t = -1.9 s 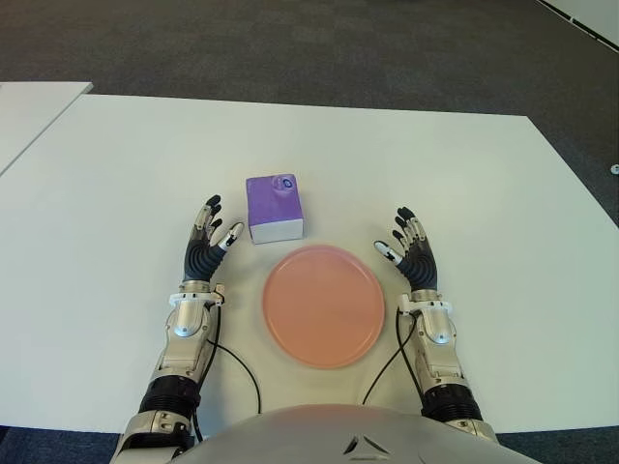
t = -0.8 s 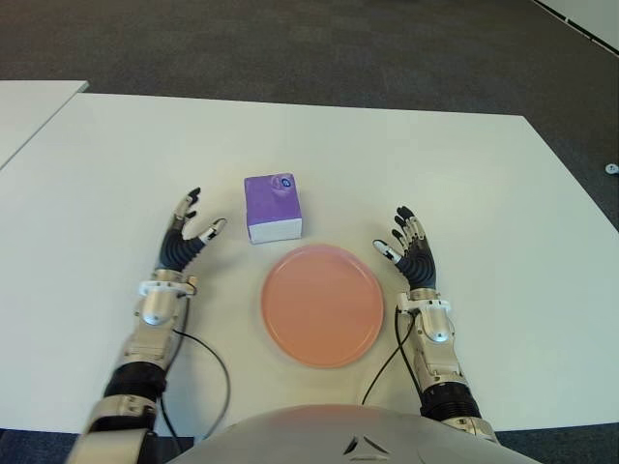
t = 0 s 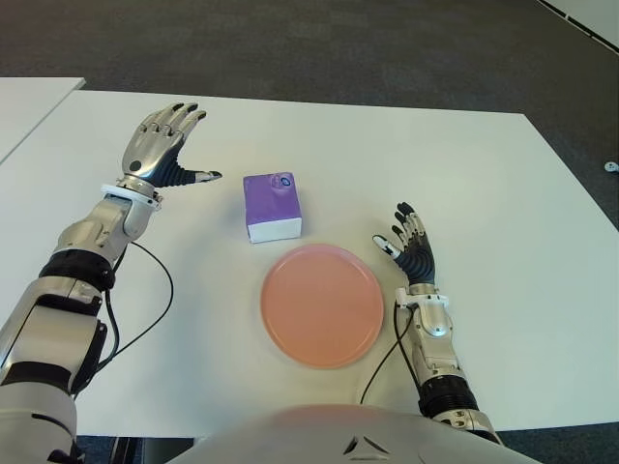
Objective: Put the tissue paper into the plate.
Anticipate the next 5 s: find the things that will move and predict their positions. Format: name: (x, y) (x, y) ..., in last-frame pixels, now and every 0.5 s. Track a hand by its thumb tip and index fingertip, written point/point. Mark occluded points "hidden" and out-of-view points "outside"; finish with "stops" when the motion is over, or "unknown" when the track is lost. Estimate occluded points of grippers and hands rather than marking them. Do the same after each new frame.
purple tissue pack: (274, 208) (274, 208) (274, 208) (272, 208) (273, 210) (275, 215) (276, 220) (284, 223) stops
left robot hand: (221, 175)/(205, 114) (222, 181)/(236, 123) (228, 196)/(263, 155) (227, 201)/(269, 173) (227, 204)/(274, 183) (230, 208)/(279, 188) (235, 213)/(282, 193) (251, 215)/(299, 187) (251, 213)/(294, 172) (240, 205)/(274, 154) (234, 227)/(268, 177)

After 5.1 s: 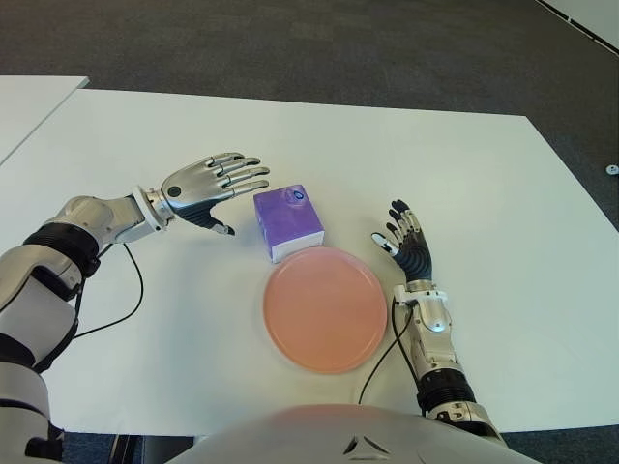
purple tissue pack: (288, 223) (291, 223) (300, 223) (303, 222) (303, 222) (302, 221) (296, 220) (302, 220) (309, 218) stops
left robot hand: (233, 233)/(268, 184) (236, 242)/(273, 199) (244, 242)/(284, 204) (243, 242)/(288, 208) (237, 245)/(285, 214) (230, 248)/(283, 221) (222, 244)/(277, 221) (232, 246)/(284, 224) (239, 244)/(290, 222) stops

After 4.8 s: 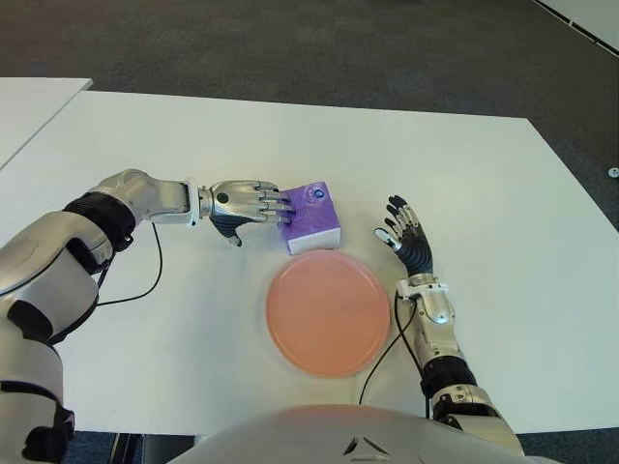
purple tissue pack: (309, 218) (306, 217) (287, 214) (264, 213) (232, 216) (236, 212) (239, 208) stops
left robot hand: (240, 246)/(291, 220) (242, 249)/(288, 218) (240, 248)/(275, 216) (233, 248)/(259, 214) (216, 250)/(238, 213) (220, 242)/(245, 204) (224, 233)/(251, 195) (230, 217)/(258, 175) (240, 191)/(263, 139) (238, 190)/(257, 133) (235, 203)/(252, 147)

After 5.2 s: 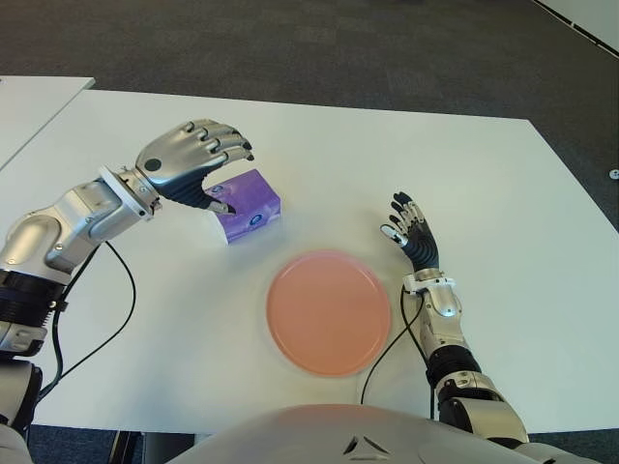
left robot hand: (234, 212)/(252, 158) (242, 235)/(256, 183) (259, 231)/(253, 184) (270, 222)/(253, 179) (269, 209)/(248, 163) (267, 199)/(241, 146) (258, 194)/(235, 129) (257, 199)/(237, 136) (257, 208)/(238, 151) (259, 208)/(240, 153) (260, 208)/(243, 157)

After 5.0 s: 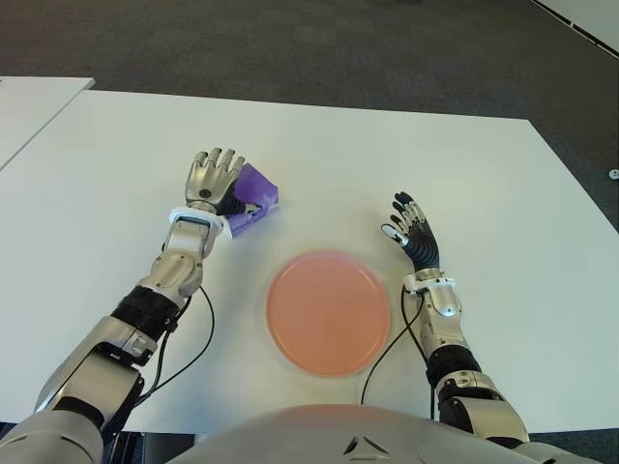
purple tissue pack: (241, 200) (241, 200) (240, 198) (237, 195) (232, 192) stops
left robot hand: (260, 208)/(243, 158) (262, 211)/(245, 163) (262, 212)/(245, 167) (260, 210)/(241, 166) (254, 208)/(235, 164) (252, 210)/(234, 165) stops

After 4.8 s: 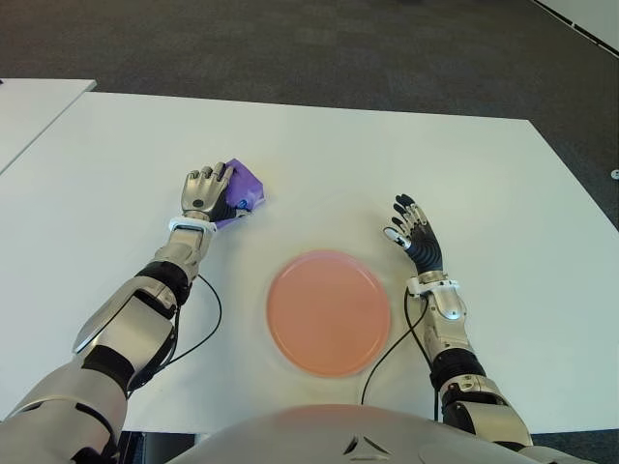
purple tissue pack: (228, 193) (230, 195) (231, 196) (233, 195) (232, 173) (233, 121) (246, 92) (272, 73) (317, 158) (319, 198) (320, 238)
left robot hand: (249, 213)/(232, 167) (250, 213)/(233, 170) (251, 213)/(234, 172) (252, 211)/(236, 171) (252, 190)/(234, 147) (257, 143)/(232, 91) (274, 120)/(246, 59) (300, 111)/(274, 36) (335, 192)/(333, 126) (332, 229)/(338, 167) (330, 266)/(342, 209)

